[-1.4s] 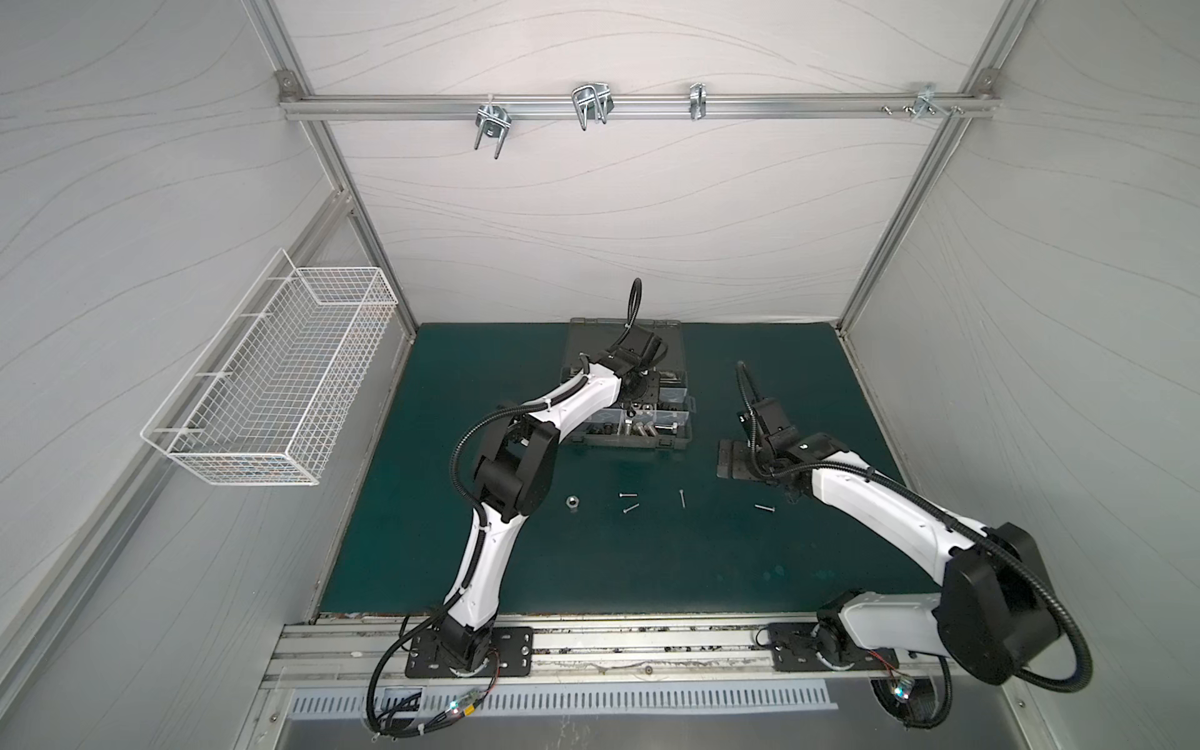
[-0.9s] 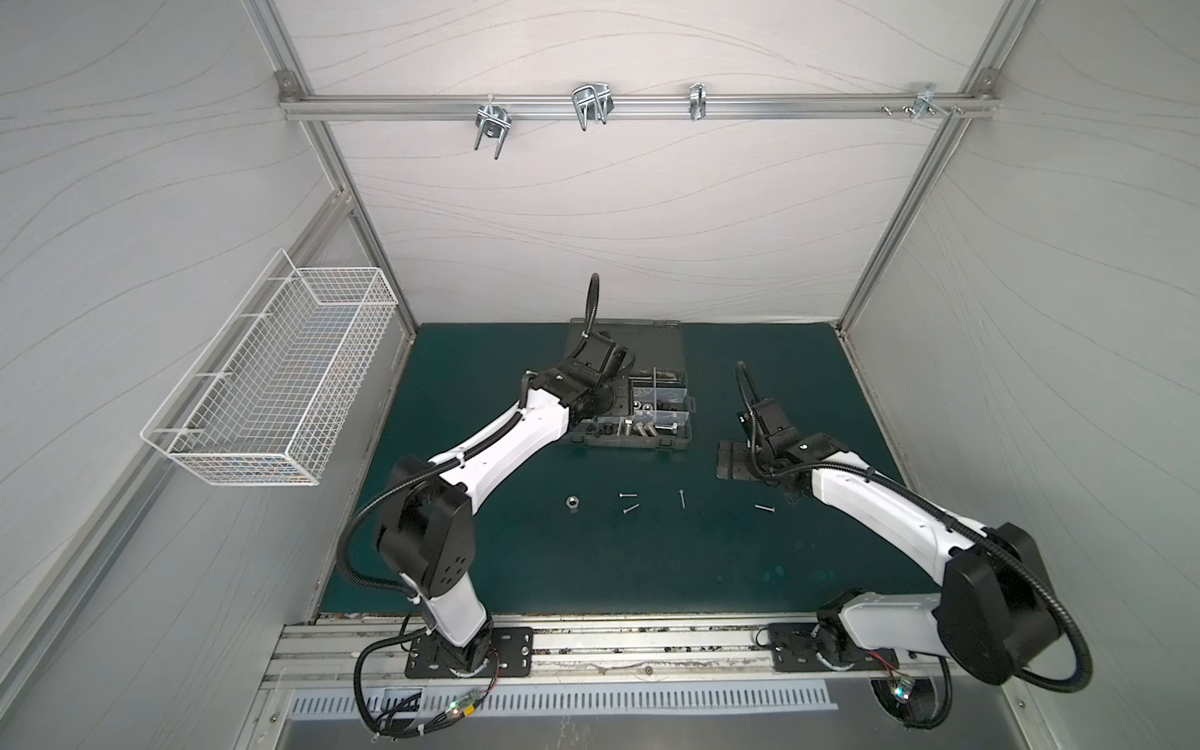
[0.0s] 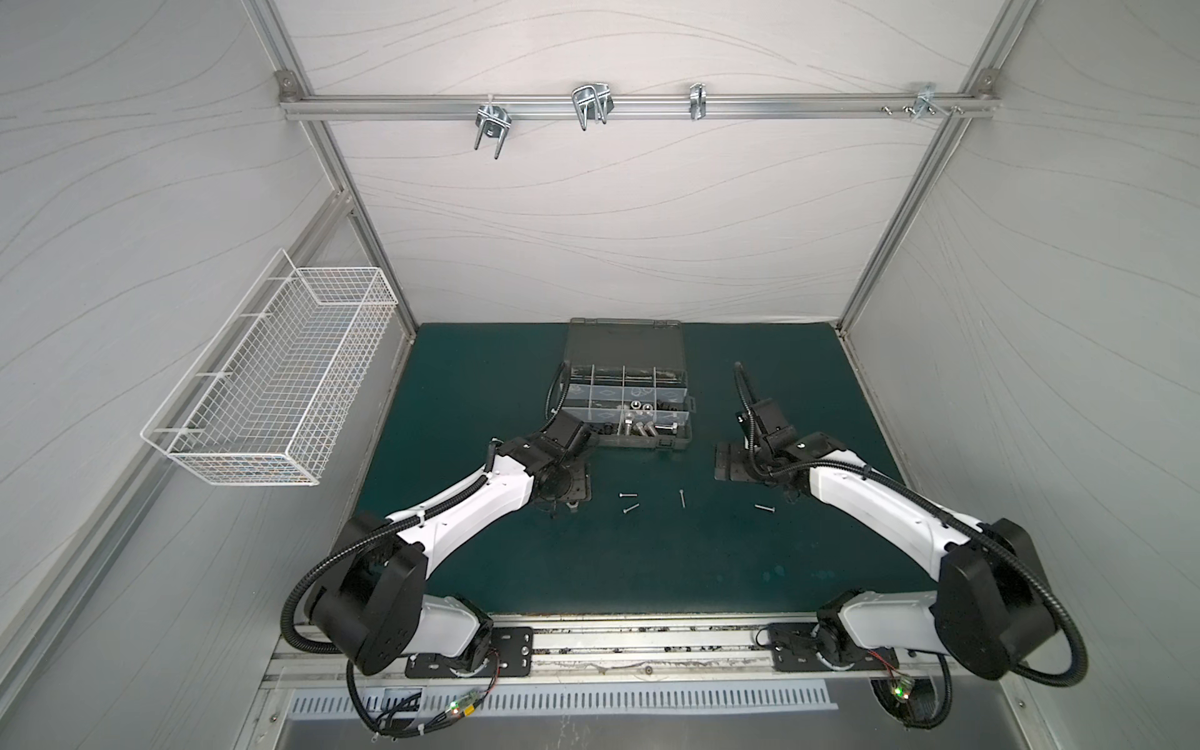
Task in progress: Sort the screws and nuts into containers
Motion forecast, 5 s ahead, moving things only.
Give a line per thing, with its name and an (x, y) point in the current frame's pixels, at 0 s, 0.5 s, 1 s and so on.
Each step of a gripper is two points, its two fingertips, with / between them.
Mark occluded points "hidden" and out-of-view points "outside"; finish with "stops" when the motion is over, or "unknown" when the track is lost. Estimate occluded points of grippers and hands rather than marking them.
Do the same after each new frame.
left gripper: (559, 506)/(578, 506) (560, 505)/(578, 506) (562, 505)/(579, 506) (564, 504)/(577, 506) (563, 504)/(574, 506) (559, 495)/(570, 497) (572, 471)/(583, 472) (589, 436)/(601, 438) (610, 408)/(621, 410) (624, 398)/(635, 400) (627, 400)/(639, 401)

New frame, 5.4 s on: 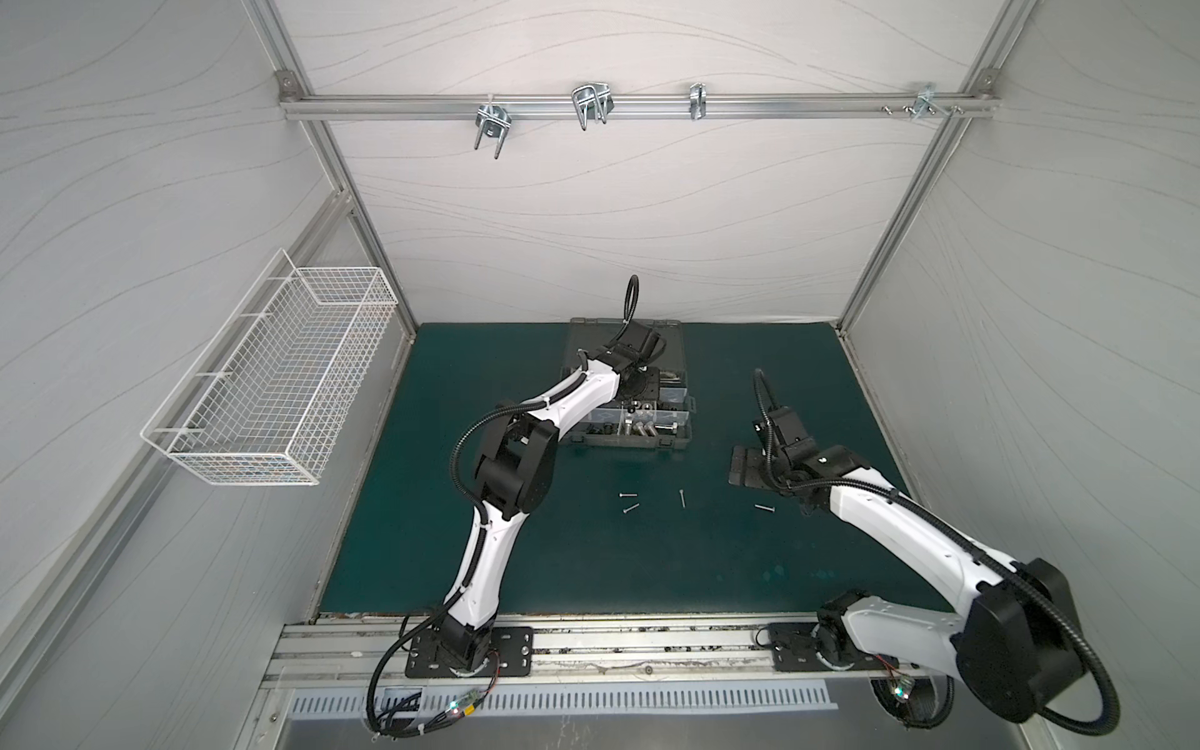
left gripper: (626, 403)/(641, 403) (600, 412)/(615, 414) (570, 480)/(583, 486) (586, 487)/(597, 494) (601, 494)/(611, 503) (613, 495)/(623, 504) stops

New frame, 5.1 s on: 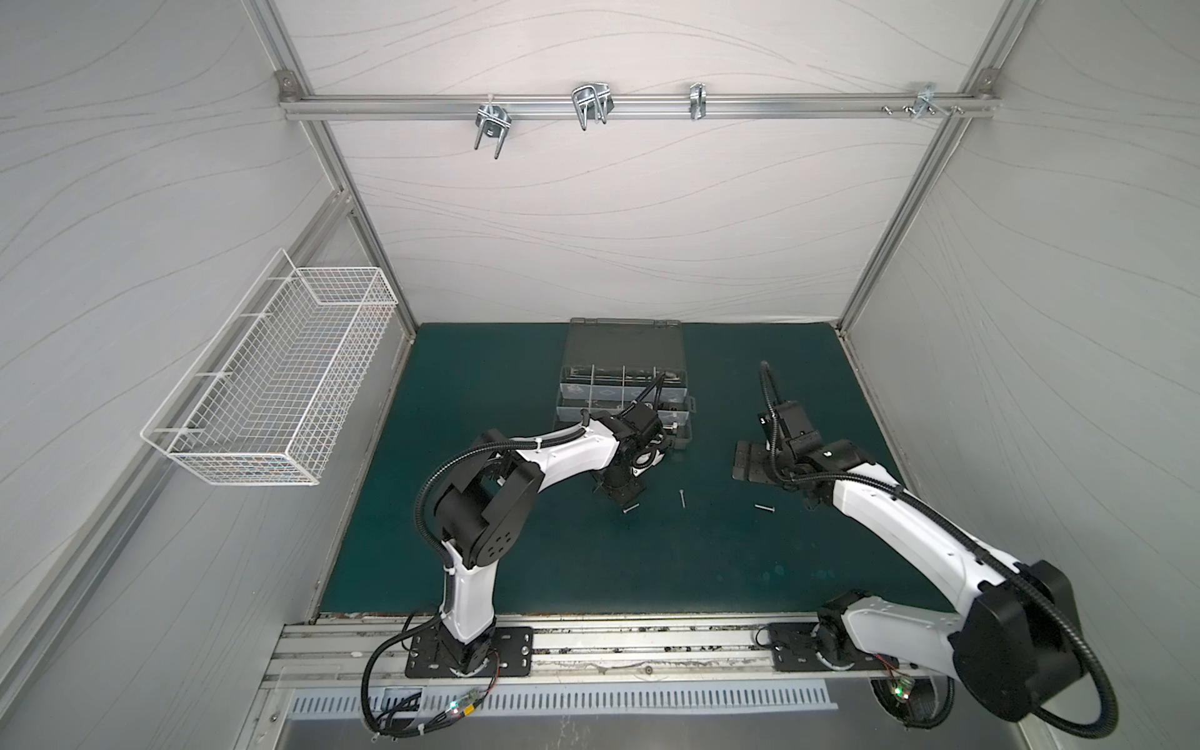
left gripper: (619, 491)/(623, 497) (598, 478)/(604, 482) (587, 431)/(593, 433) (591, 408)/(596, 408) (590, 405)/(596, 405) (585, 411)/(597, 411) (578, 439)/(589, 440) (596, 478)/(606, 484) (618, 501)/(626, 509) (625, 504)/(633, 514) (628, 506)/(632, 512)

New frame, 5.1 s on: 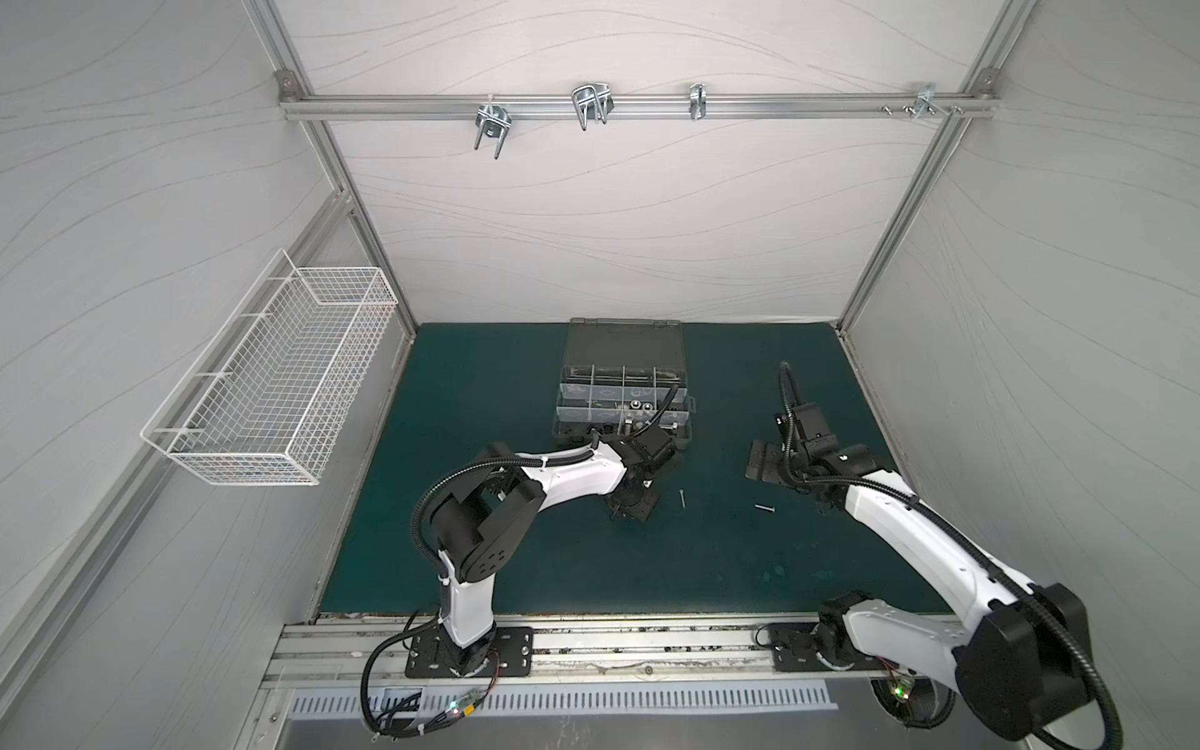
left gripper: (628, 506)/(632, 512) (626, 508)/(630, 514) (617, 512)/(623, 516) (597, 474)/(603, 476) (582, 421)/(588, 421) (587, 406)/(593, 406) (592, 406)/(600, 406) (588, 415)/(598, 415) (579, 429)/(591, 429) (614, 468)/(625, 471) (648, 495)/(659, 500)
right gripper: (782, 489)/(793, 484) (782, 489)/(793, 484) (780, 489)/(791, 484) (780, 489)/(791, 484) (780, 488)/(791, 482) (778, 486)/(789, 481) (767, 488)/(777, 481) (757, 491)/(766, 483) (750, 493)/(757, 484) (767, 492)/(777, 485) (786, 493)/(797, 487)

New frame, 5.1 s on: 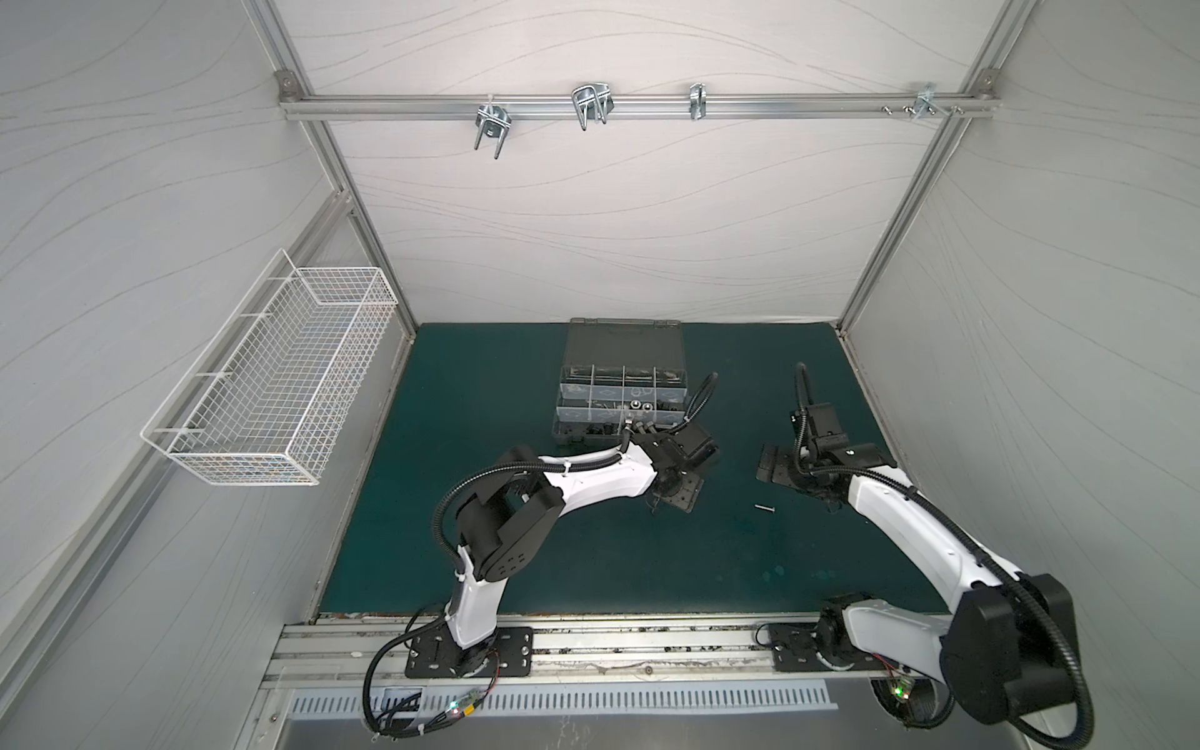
left gripper: (654, 501)/(666, 506) (673, 499)/(684, 504) (676, 499)/(686, 502) (678, 499)/(684, 503) (666, 498)/(671, 502) (631, 475)/(637, 478) (596, 426)/(602, 427) (582, 396)/(588, 396) (585, 396)/(592, 396) (581, 397)/(589, 397) (566, 401)/(577, 401)
right gripper: (789, 493)/(801, 487) (793, 491)/(804, 486) (795, 491)/(806, 486) (795, 491)/(806, 486) (795, 492)/(806, 486) (795, 493)/(806, 487) (794, 495)/(806, 489) (789, 500)/(799, 493) (777, 507)/(786, 498) (769, 512)/(777, 501) (766, 512)/(774, 501)

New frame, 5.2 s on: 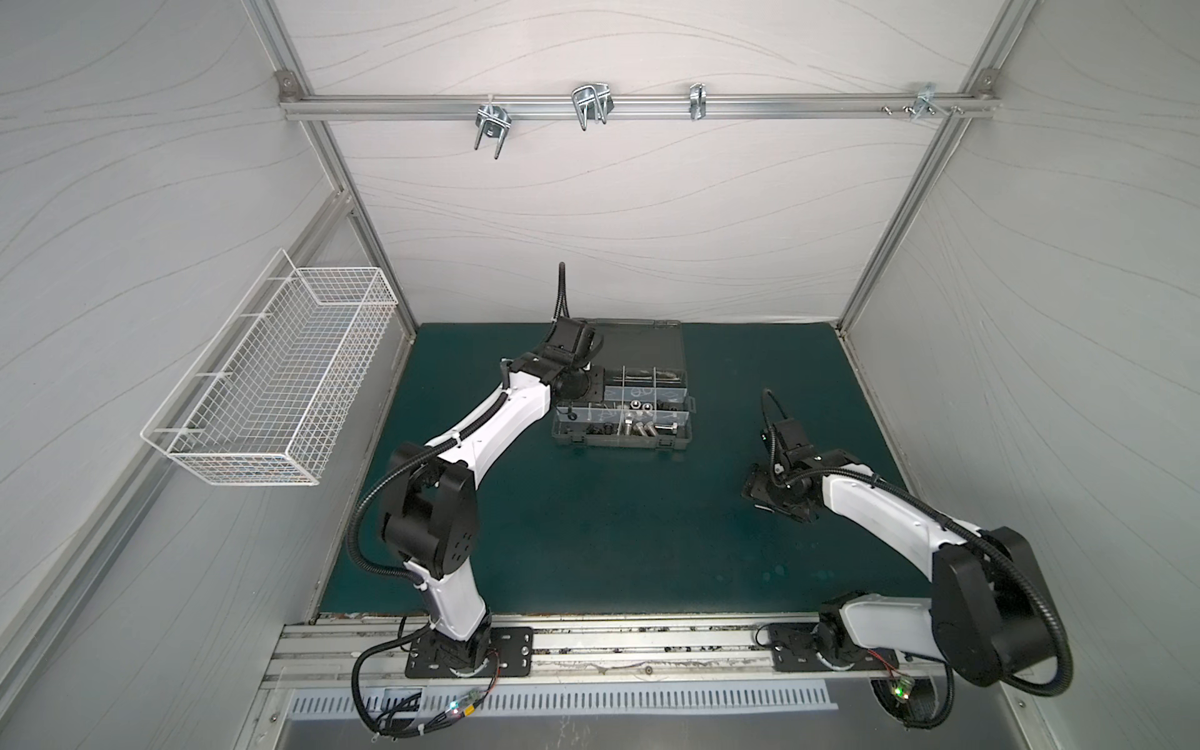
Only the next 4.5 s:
small silver screw: (765, 508) hidden hidden hidden hidden hidden (748, 491) (741, 487) (727, 484) hidden
left gripper: (561, 403)/(572, 403) (549, 429)/(561, 429) (547, 446)/(559, 446) stops
right gripper: (765, 512)/(773, 501) (763, 514)/(769, 502) (763, 510)/(767, 504) (763, 510)/(767, 504) (760, 506)/(764, 501) (757, 502)/(761, 497) (750, 495)/(754, 489) (741, 489)/(744, 484) (728, 486)/(733, 481) (721, 483)/(726, 478)

